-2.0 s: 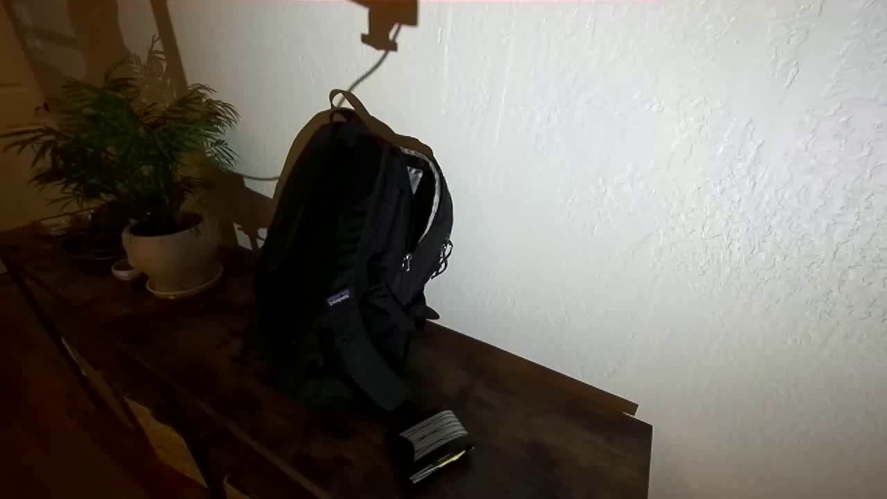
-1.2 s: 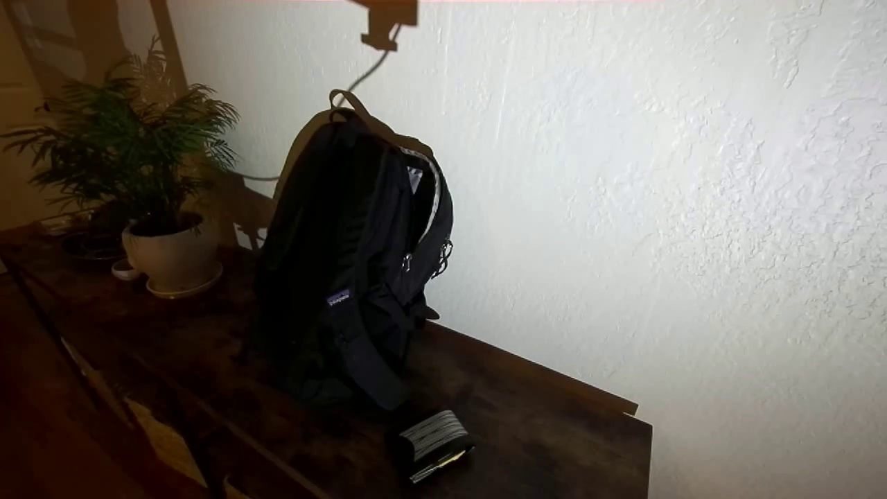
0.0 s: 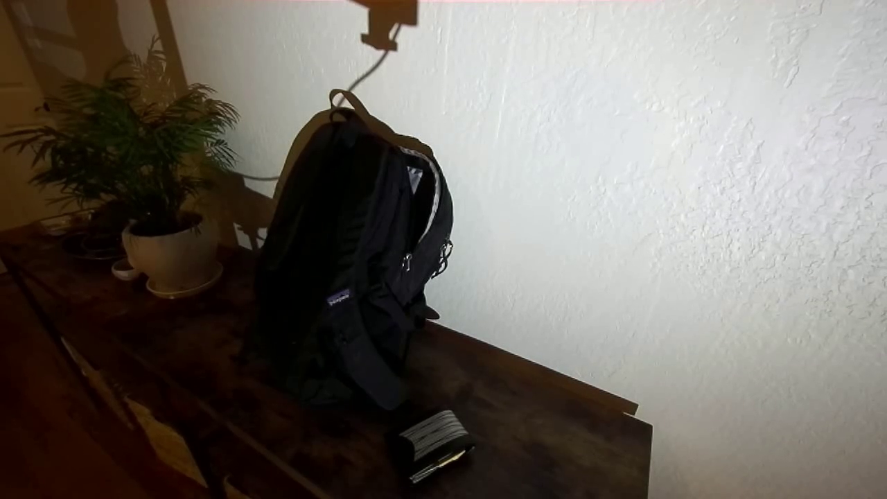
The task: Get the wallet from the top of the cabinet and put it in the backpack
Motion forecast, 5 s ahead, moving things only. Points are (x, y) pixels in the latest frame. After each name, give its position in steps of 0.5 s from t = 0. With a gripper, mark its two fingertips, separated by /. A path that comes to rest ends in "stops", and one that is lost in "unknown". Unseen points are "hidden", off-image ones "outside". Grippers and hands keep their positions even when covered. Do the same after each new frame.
gripper: outside outside outside outside (148, 158)/(76, 136) (230, 201)/(167, 184) (231, 198)/(168, 181) (238, 217)/(177, 198) (302, 278)/(242, 255) (326, 313)/(264, 290) (326, 313)/(264, 290)

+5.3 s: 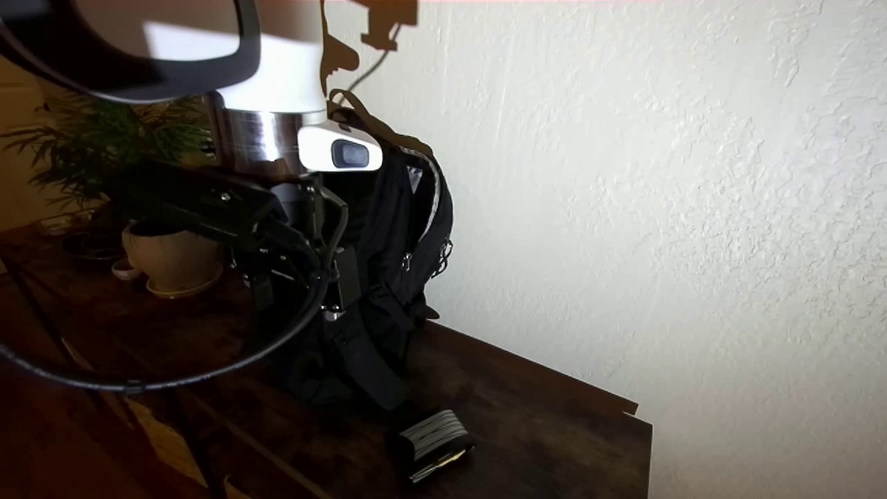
gripper: (332, 331)/(271, 307) (377, 372)/(317, 345) (423, 412)/(369, 379) (434, 420)/(381, 387) (436, 427)/(383, 393) (445, 450)/(396, 410) (456, 468)/(410, 425) (464, 481)/(420, 438) (462, 494)/(419, 449) (443, 469)/(405, 429) (442, 459)/(423, 437)

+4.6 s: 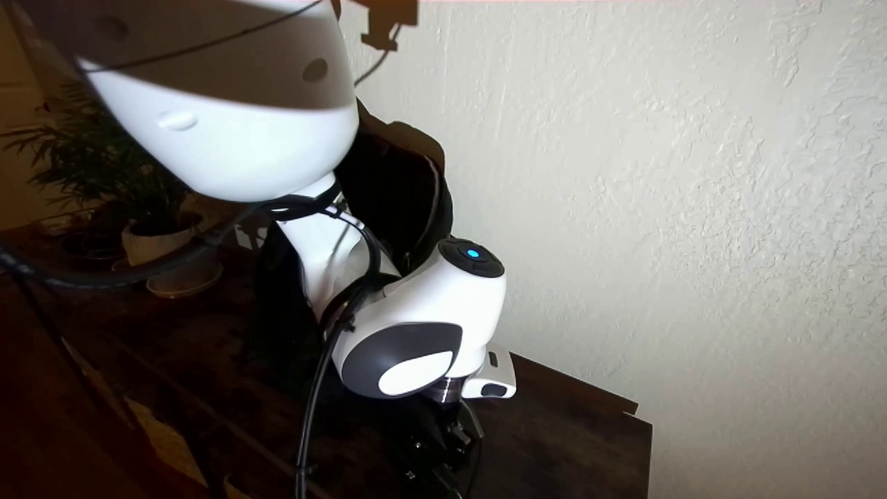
black and grey wallet: hidden hidden hidden hidden (460, 430) (447, 439) (441, 439) stops
gripper: (441, 468)/(407, 431) (443, 455)/(427, 437) (438, 442)/(436, 439) (454, 412)/(452, 409) (466, 399)/(463, 397) (447, 427)/(445, 426) (431, 418)/(428, 418) (422, 424)/(405, 421) (437, 423)/(393, 414) (449, 406)/(393, 393) (463, 397)/(406, 385)

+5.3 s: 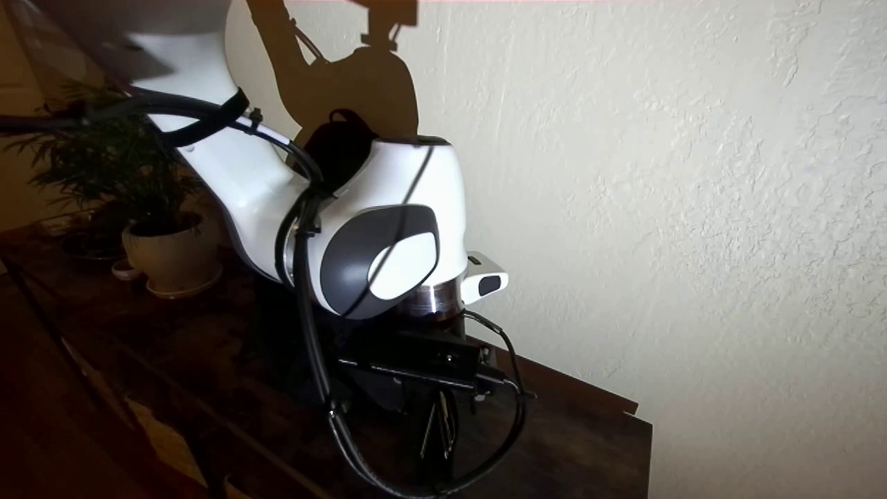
black and grey wallet: (438, 432) (438, 432) (440, 433) (442, 435) (438, 434) (436, 434) (435, 434) (433, 436) (431, 439) (441, 428) (452, 398)
gripper: (474, 407)/(414, 395) (464, 431)/(404, 415) (467, 431)/(407, 418) (473, 434)/(412, 424) (462, 419)/(404, 411) (467, 419)/(407, 412) (462, 435)/(410, 428) (442, 442)/(419, 439) (438, 443)/(427, 441) (451, 427)/(441, 425) (461, 399)/(450, 397)

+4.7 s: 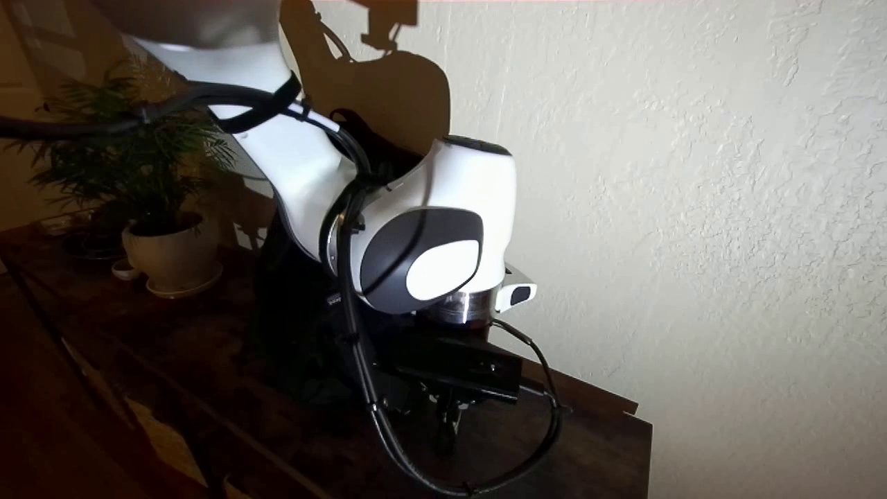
black and grey wallet: (446, 421) (458, 378) (462, 324) (466, 268) (460, 236) (445, 224) (429, 217) (410, 207) (397, 197) (403, 193) (417, 192)
gripper: (456, 418)/(445, 415) (468, 376)/(456, 373) (471, 323)/(459, 321) (474, 260)/(462, 260) (470, 221)/(457, 221) (449, 216)/(436, 217) (435, 207)/(423, 208) (411, 199)/(399, 199) (396, 188)/(385, 189) (409, 187)/(398, 188) (429, 177)/(417, 178)

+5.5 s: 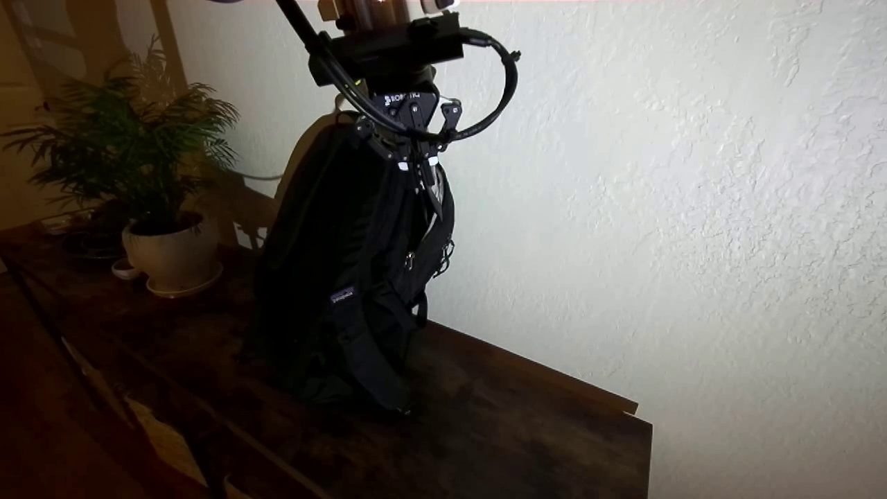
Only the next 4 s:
black and grey wallet: (431, 190) (418, 193) (406, 198) (405, 215) (405, 228) hidden hidden hidden hidden
gripper: (432, 183)/(421, 185) (417, 190)/(407, 192) (409, 189)/(400, 190) (402, 203)/(393, 205) (411, 222)/(395, 224) (427, 203)/(386, 209) (438, 185)/(383, 185) (454, 180)/(395, 176) (467, 250)/(402, 239)

